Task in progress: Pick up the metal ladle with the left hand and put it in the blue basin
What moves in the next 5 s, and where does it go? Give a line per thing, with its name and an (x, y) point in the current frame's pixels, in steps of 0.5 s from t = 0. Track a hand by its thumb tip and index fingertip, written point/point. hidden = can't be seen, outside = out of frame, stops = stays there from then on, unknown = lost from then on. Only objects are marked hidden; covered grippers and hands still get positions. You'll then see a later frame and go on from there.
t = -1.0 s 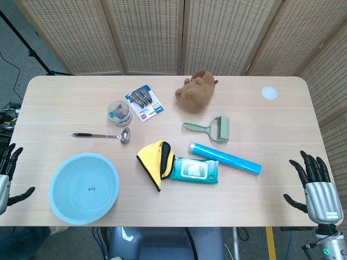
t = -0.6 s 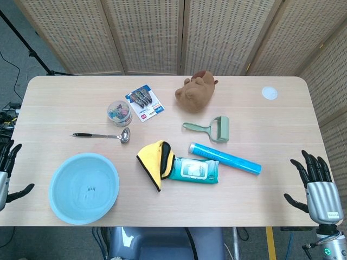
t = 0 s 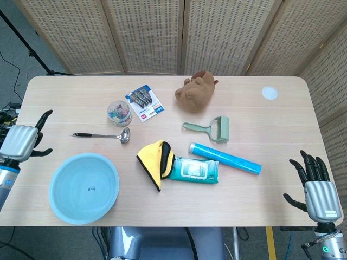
metal ladle with black handle: (103, 136) (103, 136) (103, 136) (103, 136) (103, 136) (103, 136) (106, 135) (101, 118) (82, 147) (74, 160) (80, 165)
left robot hand: (52, 149)/(52, 111) (63, 139)/(67, 120) (75, 135)/(78, 122) (82, 136)/(84, 129) (84, 138)/(86, 132) (87, 140)/(88, 135) (88, 133)/(90, 130) (82, 115)/(83, 111) (61, 138)/(63, 133) (53, 150)/(55, 146) (63, 152)/(66, 148)
right robot hand: (284, 194)/(290, 160) (285, 193)/(290, 159) (287, 192)/(293, 158) (287, 192)/(293, 159) (288, 192)/(296, 158) (288, 192)/(296, 158) (289, 191)/(296, 158) (287, 192)/(294, 159) (287, 192)/(296, 158) stops

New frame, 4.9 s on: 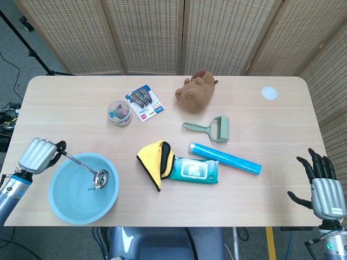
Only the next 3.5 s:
metal ladle with black handle: (80, 164) (82, 168) (84, 170) (84, 170) (84, 169) (79, 166) (71, 167) (70, 169)
left robot hand: (61, 152)/(64, 148) (69, 155)/(73, 149) (74, 156)/(78, 151) (76, 158)/(80, 152) (74, 156)/(78, 151) (64, 153)/(69, 147) (55, 153)/(60, 147) (55, 154)/(60, 148)

